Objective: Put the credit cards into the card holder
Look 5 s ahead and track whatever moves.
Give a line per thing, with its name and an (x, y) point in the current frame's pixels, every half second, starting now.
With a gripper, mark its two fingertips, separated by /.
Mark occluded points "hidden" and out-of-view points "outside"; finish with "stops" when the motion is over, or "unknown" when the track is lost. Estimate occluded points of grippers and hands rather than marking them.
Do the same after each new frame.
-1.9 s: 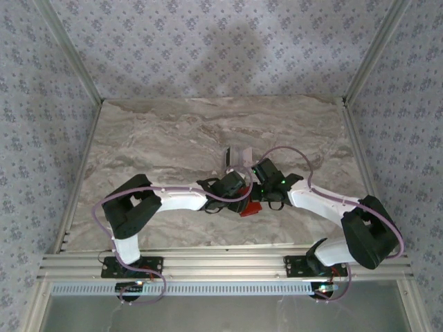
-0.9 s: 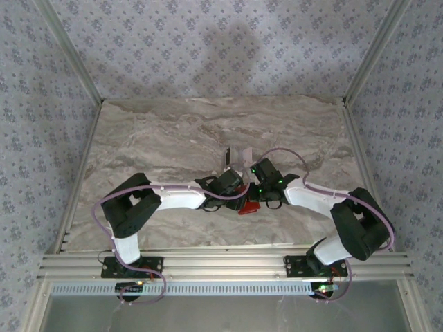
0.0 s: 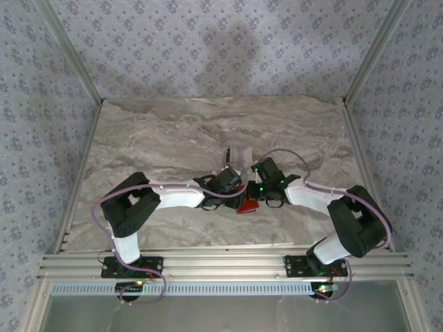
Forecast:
robot's right gripper: (247, 194)/(247, 194) (247, 194)/(247, 194) (246, 195)/(247, 195) (246, 196)/(247, 196) (245, 196)/(246, 196) (247, 195)/(248, 195) (247, 195)/(248, 195) (245, 201)/(246, 201) (245, 201)/(245, 201) (249, 211)/(250, 211) (261, 209)/(262, 210)

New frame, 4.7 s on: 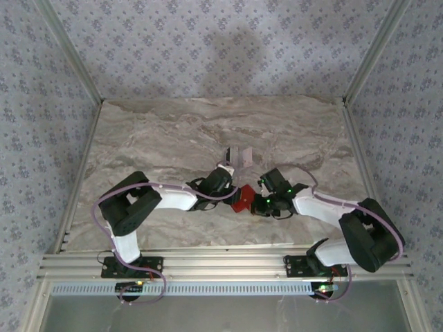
red card holder: (243, 199) (246, 197) (245, 197) (245, 197) (248, 201) (248, 208) stops
robot's left gripper: (231, 192)/(238, 193) (232, 192)/(239, 194) (232, 192)/(239, 194) (232, 192)/(240, 194) (234, 198)/(241, 199) (230, 207)/(240, 209) (228, 205)/(238, 208) (230, 203)/(240, 206) stops
robot's right gripper: (252, 211)/(253, 211) (261, 211)/(267, 213) (255, 208)/(268, 212) (253, 204)/(260, 206) (256, 197)/(256, 197) (255, 194)/(262, 194) (250, 198)/(260, 197) (254, 203)/(262, 202) (257, 204)/(260, 203) (255, 203)/(256, 203) (252, 204)/(252, 204)

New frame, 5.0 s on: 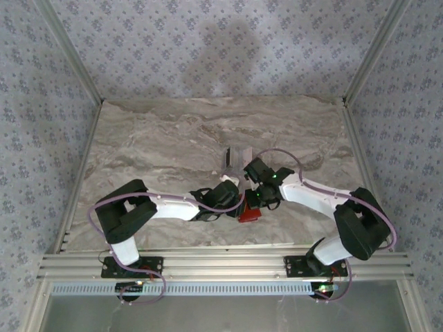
robot's left gripper: (232, 202)/(241, 205) (232, 202)/(242, 205) (232, 202)/(242, 205) (231, 202)/(241, 205) (231, 202)/(241, 204) (225, 200)/(235, 203) (202, 189)/(218, 192) (151, 162)/(178, 158) (116, 161)/(141, 155) (117, 167)/(141, 161) (120, 162)/(144, 158)
robot's right gripper: (252, 204)/(252, 204) (251, 206)/(252, 206) (251, 206)/(251, 206) (251, 206)/(251, 206) (251, 207)/(251, 207) (249, 208)/(250, 208) (230, 199)/(248, 196) (245, 154)/(271, 154) (305, 158)/(330, 167) (305, 159)/(329, 165) (296, 157)/(320, 159)

